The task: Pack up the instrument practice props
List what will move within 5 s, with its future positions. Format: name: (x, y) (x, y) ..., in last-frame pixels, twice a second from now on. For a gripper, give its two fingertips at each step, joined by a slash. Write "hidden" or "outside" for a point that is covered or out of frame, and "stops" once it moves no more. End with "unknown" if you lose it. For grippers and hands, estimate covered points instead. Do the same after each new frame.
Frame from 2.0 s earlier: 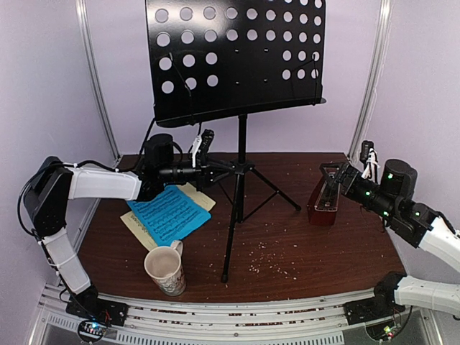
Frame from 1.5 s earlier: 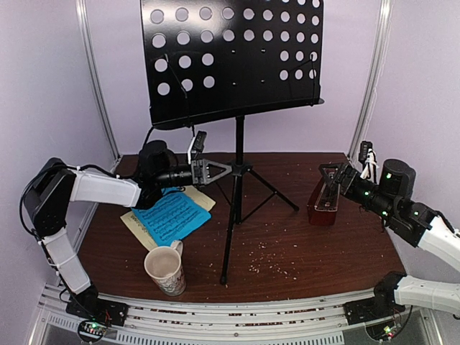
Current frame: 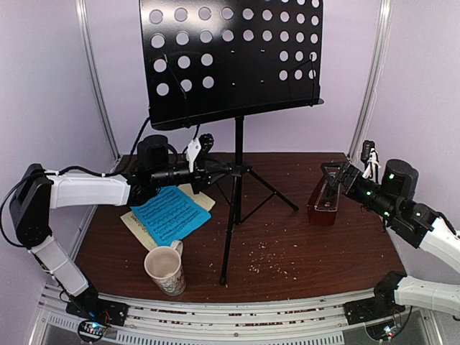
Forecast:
black perforated music stand: (238, 112) (239, 112) (240, 112) (241, 113) (241, 113) (241, 113) (241, 113) (242, 112) (242, 113) (245, 116) (244, 119)
left gripper: (231, 167)/(229, 172) (233, 167)/(231, 171) (234, 166)/(232, 170) (232, 166)/(231, 170) (226, 176)/(225, 180) (235, 205)/(234, 210) (238, 213)/(237, 218) (240, 212)/(239, 217) (243, 206)/(240, 212) stops
right gripper: (321, 165)/(330, 183) (321, 165)/(330, 183) (320, 166)/(329, 183) (311, 168)/(319, 183) (271, 169)/(275, 181) (246, 146)/(251, 160) (235, 134)/(240, 146) (236, 134)/(241, 145) (236, 139)/(241, 150) (236, 147)/(243, 158) (232, 162)/(241, 174)

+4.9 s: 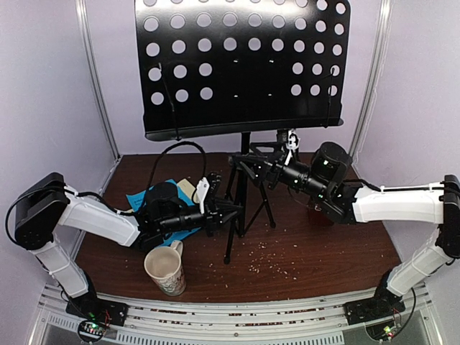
black perforated music stand: (244, 119) (245, 120) (248, 115) (250, 112) (250, 112) (249, 145) (245, 169) (245, 177) (249, 179) (248, 181) (250, 176)
left gripper: (243, 207)/(240, 213) (243, 208)/(240, 213) (244, 206)/(242, 211) (246, 205)/(243, 211) (247, 204)/(244, 211) (252, 217)/(252, 221) (245, 224)/(244, 228) (242, 223)/(241, 227) (244, 221)/(243, 225) stops
right gripper: (233, 156)/(242, 169) (228, 180)/(238, 192) (227, 177)/(237, 190) (226, 175)/(236, 188) (226, 174)/(237, 187) (231, 187)/(241, 197) (227, 198)/(238, 207) (228, 198)/(239, 208) (235, 194)/(242, 206) stops

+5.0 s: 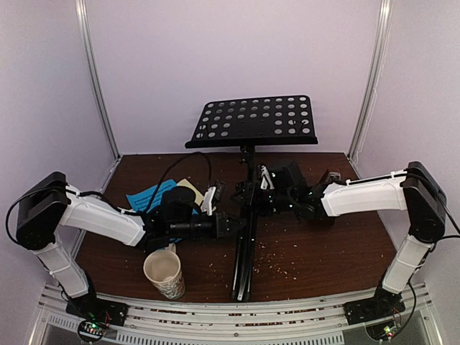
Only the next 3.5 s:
black perforated music stand: (250, 175) (252, 190) (251, 198) (251, 206) (252, 208) (256, 207) stops
left gripper: (246, 221)/(244, 226) (248, 234)/(247, 238) (251, 236)/(249, 241) (254, 237)/(251, 243) (249, 213)/(246, 222) (188, 162)/(184, 175) (120, 165)/(121, 181) (105, 196)/(109, 214)
right gripper: (233, 194)/(242, 205) (239, 205)/(247, 215) (240, 206)/(247, 216) (241, 204)/(247, 215) (252, 197)/(255, 209) (281, 158)/(283, 171) (340, 157)/(337, 171) (357, 189)/(352, 205)

